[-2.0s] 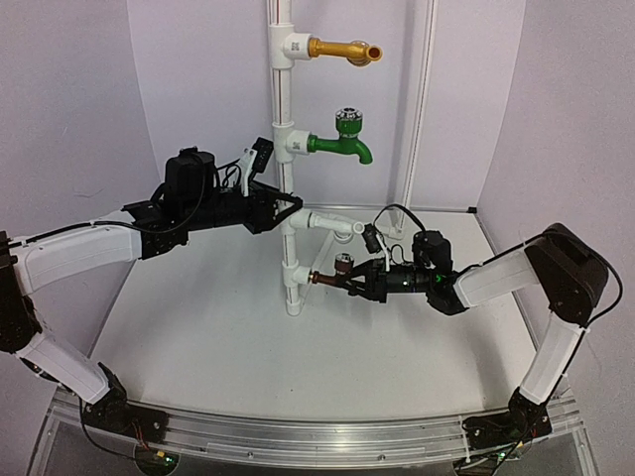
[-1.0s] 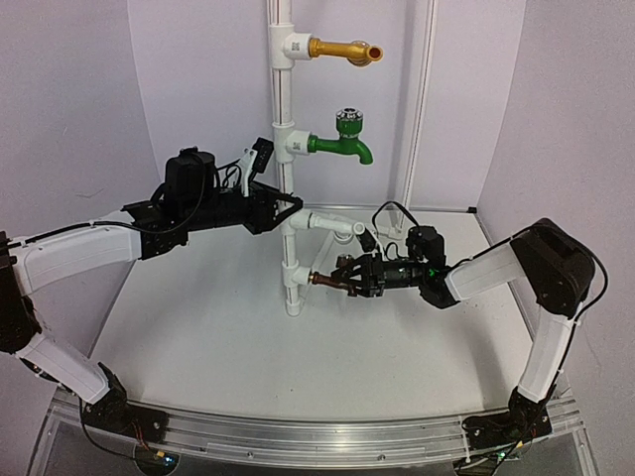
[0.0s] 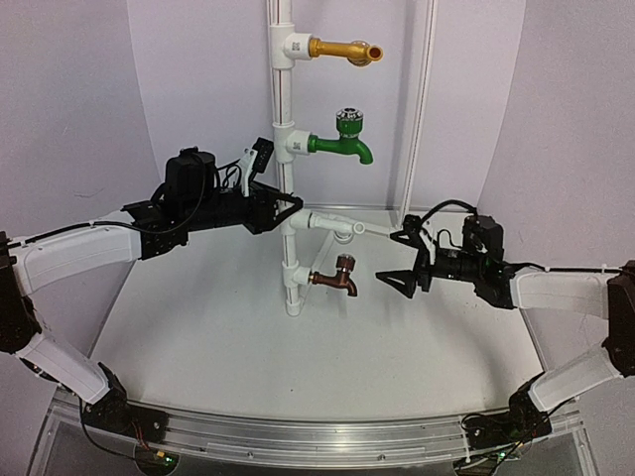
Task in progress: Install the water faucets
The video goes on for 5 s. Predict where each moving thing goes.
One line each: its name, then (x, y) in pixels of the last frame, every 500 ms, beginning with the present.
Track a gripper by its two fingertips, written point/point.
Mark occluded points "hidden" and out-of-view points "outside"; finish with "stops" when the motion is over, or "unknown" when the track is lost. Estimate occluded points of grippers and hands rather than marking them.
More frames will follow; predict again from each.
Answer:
robot's right gripper: (377, 275)/(391, 238) (377, 299)/(391, 255) (363, 338)/(362, 302) (363, 325)/(365, 289) (352, 315)/(353, 282) (344, 309)/(342, 277) (335, 297)/(335, 271) (335, 295)/(336, 266) (336, 288)/(338, 258) (336, 283)/(338, 262) (338, 286)/(340, 273)

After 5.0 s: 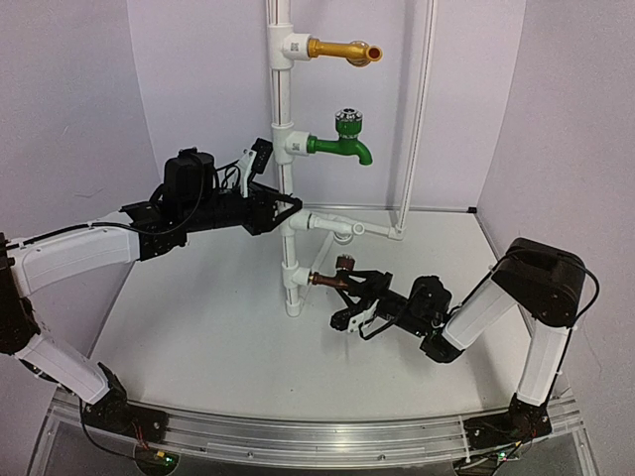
brown faucet: (337, 277) (337, 278) (340, 282) (340, 284) (340, 287) (340, 288) (340, 288) (340, 290) (337, 292) (333, 292) (329, 291)
white pipe frame with mounted faucets: (316, 155) (316, 155) (320, 157) (321, 158) (321, 159) (321, 159) (321, 159) (320, 159) (318, 160) (311, 160) (301, 159)
robot's left gripper: (291, 200)/(300, 205) (291, 200)/(300, 205) (293, 202)/(303, 207) (295, 203)/(304, 208) (295, 203)/(304, 208) (295, 203)/(304, 209) (295, 203)/(304, 208) (294, 203)/(303, 209) (293, 204)/(302, 209) (292, 209)/(303, 214) (273, 208)/(286, 212)
robot's right gripper: (338, 286)/(341, 272) (338, 286)/(340, 278) (342, 289)/(344, 280) (342, 289)/(346, 280) (347, 279)/(365, 244) (343, 306)/(352, 264) (347, 310)/(358, 280) (344, 301)/(352, 286) (341, 291)/(344, 284) (340, 290)/(340, 286) (328, 282)/(328, 280)

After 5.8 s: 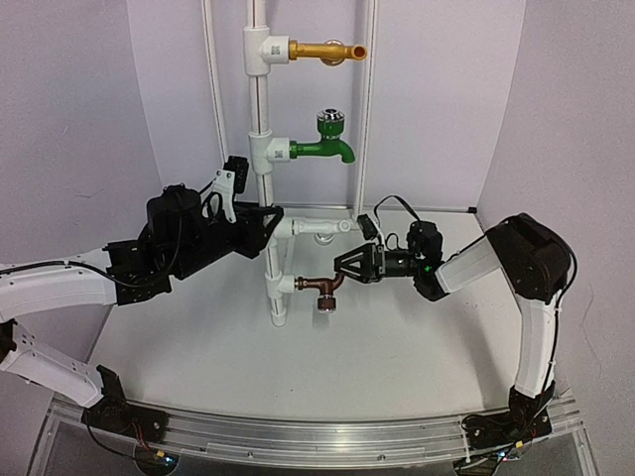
robot's right gripper: (337, 262)/(336, 268) (363, 257)/(369, 253) (339, 305)/(341, 304) (325, 307)/(325, 307) (326, 310)/(326, 309) (324, 291)/(324, 291) (323, 270)/(323, 270) (322, 261)/(323, 260) (323, 269)/(323, 269) stops

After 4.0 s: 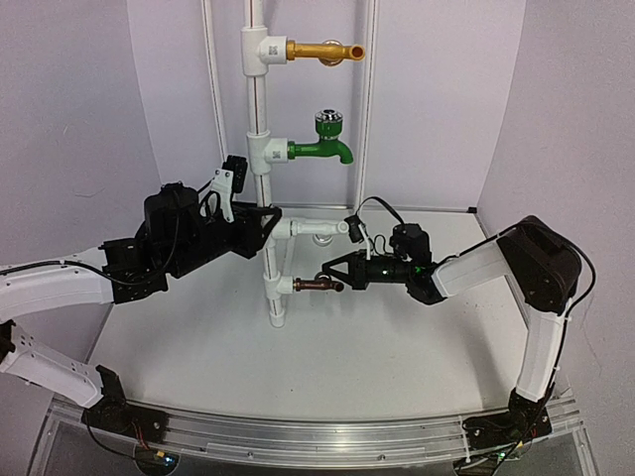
robot's right gripper: (323, 269)/(323, 269) (324, 271)/(324, 271) (322, 272)/(322, 271) (323, 296)/(323, 295) (324, 300)/(324, 299) (322, 302)/(322, 302) (319, 304)/(319, 304) (322, 304)/(322, 304) (304, 328)/(304, 327) (307, 307)/(307, 306) (312, 333)/(312, 333)

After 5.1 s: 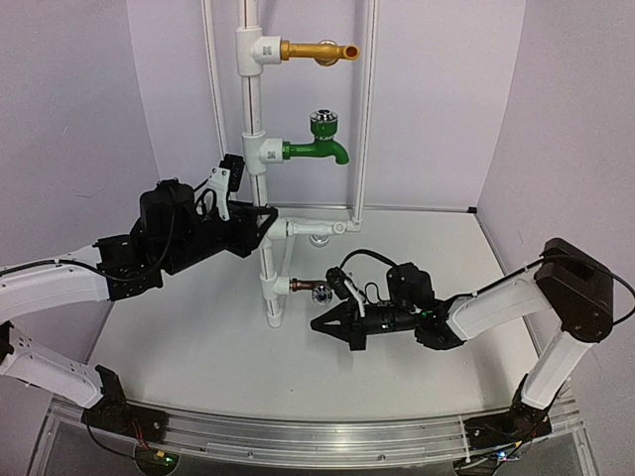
brown faucet: (317, 289) (316, 287) (314, 283) (314, 281) (314, 282) (314, 282) (313, 279) (313, 274) (313, 275) (313, 276) (313, 280)
robot's right gripper: (312, 326)/(312, 325) (314, 307)/(314, 306) (315, 279)/(315, 279) (318, 268)/(320, 264) (316, 294)/(316, 283) (311, 323)/(313, 311) (312, 294)/(315, 283) (311, 284)/(313, 276) (319, 255)/(321, 249) (314, 256)/(317, 250) (313, 264)/(315, 260)

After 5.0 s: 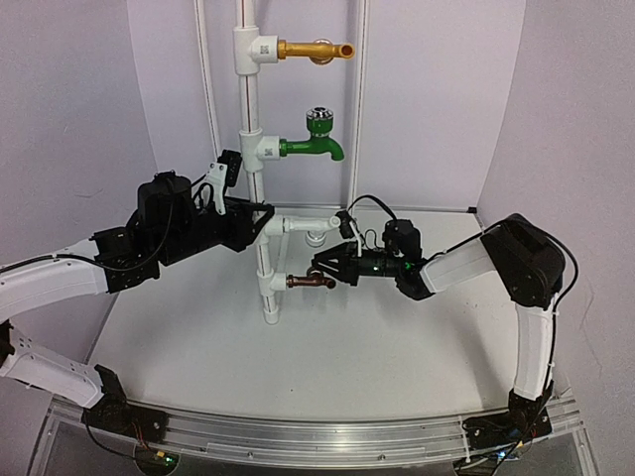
robot's right gripper: (313, 264)/(315, 260) (314, 272)/(315, 269) (320, 303)/(321, 297) (314, 300)/(315, 293) (316, 296)/(317, 290) (311, 293)/(311, 290) (305, 282)/(305, 278) (311, 256)/(313, 252) (314, 253)/(316, 248) (318, 270)/(321, 262) (317, 290)/(319, 281)

